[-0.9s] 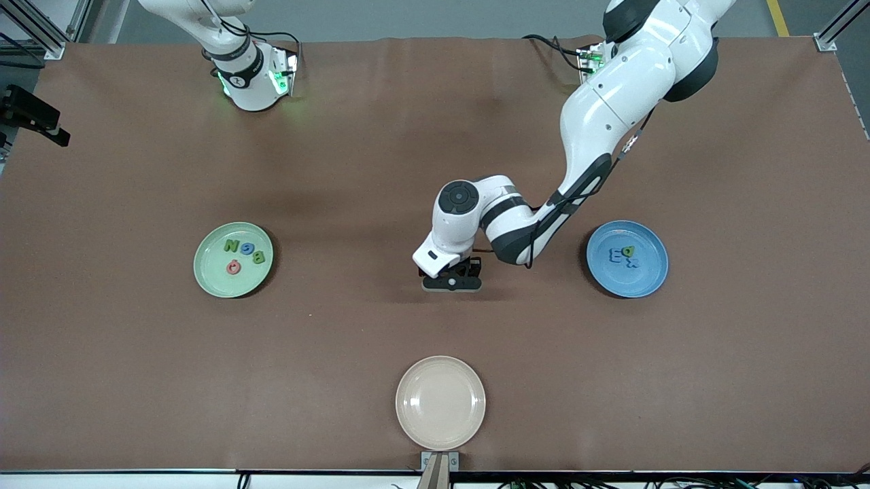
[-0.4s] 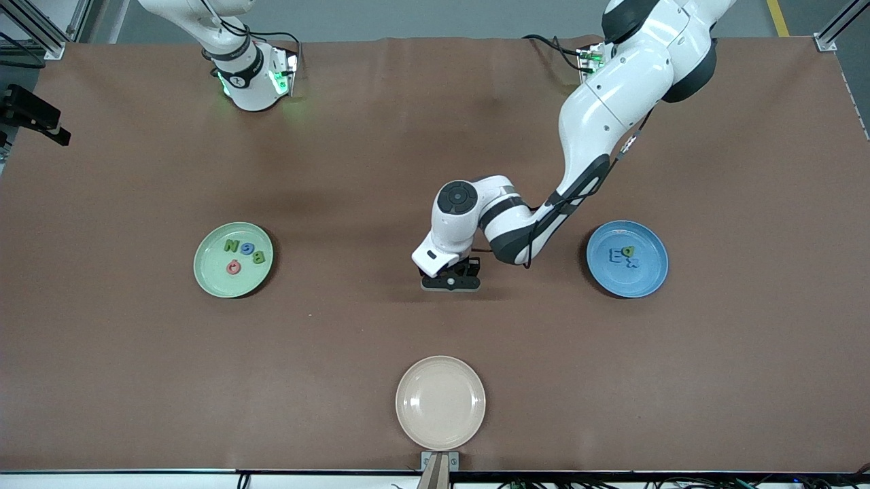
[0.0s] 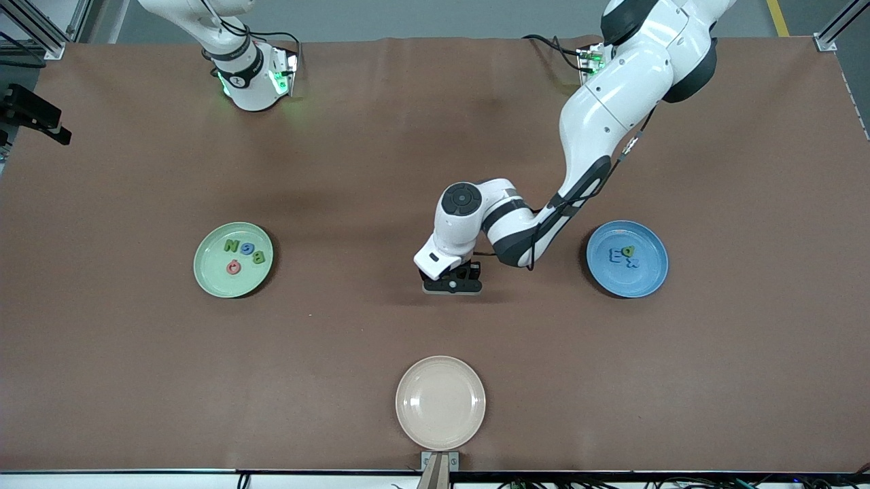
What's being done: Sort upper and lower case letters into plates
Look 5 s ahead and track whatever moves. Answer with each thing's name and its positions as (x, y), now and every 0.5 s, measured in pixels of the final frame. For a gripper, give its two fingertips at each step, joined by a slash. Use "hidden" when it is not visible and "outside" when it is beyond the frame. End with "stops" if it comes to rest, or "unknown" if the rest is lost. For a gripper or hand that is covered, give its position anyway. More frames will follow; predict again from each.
robot's left gripper: (434, 285)/(457, 285) (435, 286)/(452, 286) (436, 286)/(448, 287) (437, 286)/(448, 287) (442, 288)/(453, 288) (454, 286)/(465, 286) (498, 277)/(509, 277) (525, 266)/(536, 267) (604, 263)/(615, 264) (635, 259)/(647, 261) (640, 265)/(651, 267)

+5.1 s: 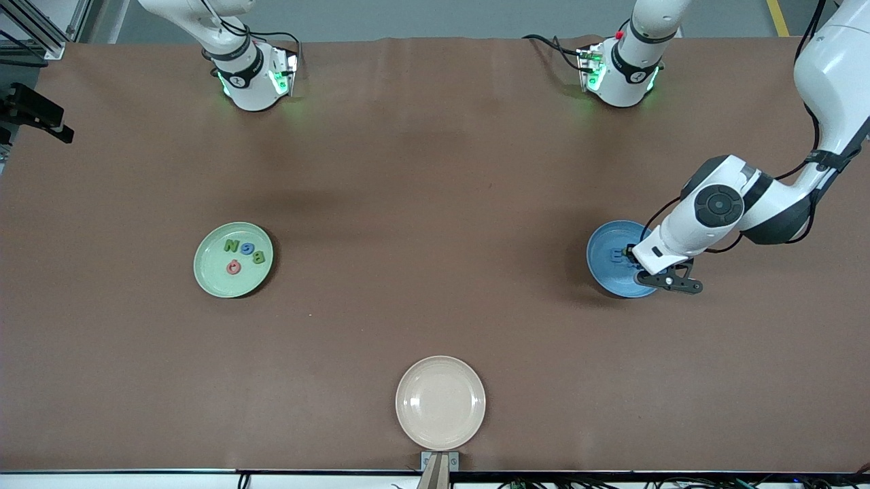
robot's left gripper: (641, 266)/(651, 268) (634, 269)/(645, 271) (632, 269)/(655, 273) (640, 268)/(680, 274) (649, 277)/(691, 280) (680, 281)/(725, 282) (722, 262)/(773, 264) (745, 248)/(798, 247) (754, 231)/(809, 230) (771, 217)/(829, 215) (778, 213)/(837, 210)

